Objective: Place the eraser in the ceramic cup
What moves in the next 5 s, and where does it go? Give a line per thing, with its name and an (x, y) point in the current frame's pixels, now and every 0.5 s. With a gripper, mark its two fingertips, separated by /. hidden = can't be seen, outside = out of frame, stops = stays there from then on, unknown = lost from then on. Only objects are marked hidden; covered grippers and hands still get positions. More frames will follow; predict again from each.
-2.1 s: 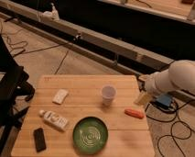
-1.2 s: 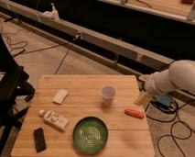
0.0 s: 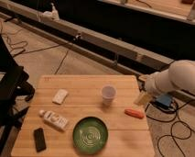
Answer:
robot's right gripper: (136, 102)/(141, 80) (136, 101)/(140, 78) (120, 104)/(120, 80) (104, 116)/(102, 91) (89, 132)/(85, 105) (87, 134)/(82, 107) (82, 133)/(74, 108) (66, 138)/(56, 115) (51, 144)/(35, 125) (41, 146)/(19, 135) (41, 147)/(18, 136)

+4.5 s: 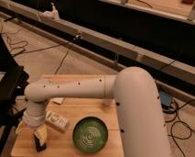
black eraser: (40, 140) (40, 140) (40, 140) (40, 140) (39, 140) (38, 139) (38, 137) (45, 133) (60, 128) (72, 122) (77, 116)
robot's right gripper: (41, 146)/(19, 135) (41, 147)/(18, 136) (46, 145)/(22, 138) (46, 141)/(23, 136) (45, 145)/(23, 139) (39, 144)/(30, 141) (37, 140)/(36, 139) (45, 135)/(43, 134) (60, 129)/(59, 128) (74, 121)/(73, 119) (74, 121)/(73, 119)

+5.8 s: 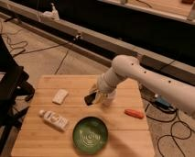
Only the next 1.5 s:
black eraser: (93, 97) (100, 90) (104, 87) (106, 89)
robot's right gripper: (93, 98)/(93, 96) (101, 90)/(101, 88) (104, 89)/(103, 85) (106, 95)/(105, 82)

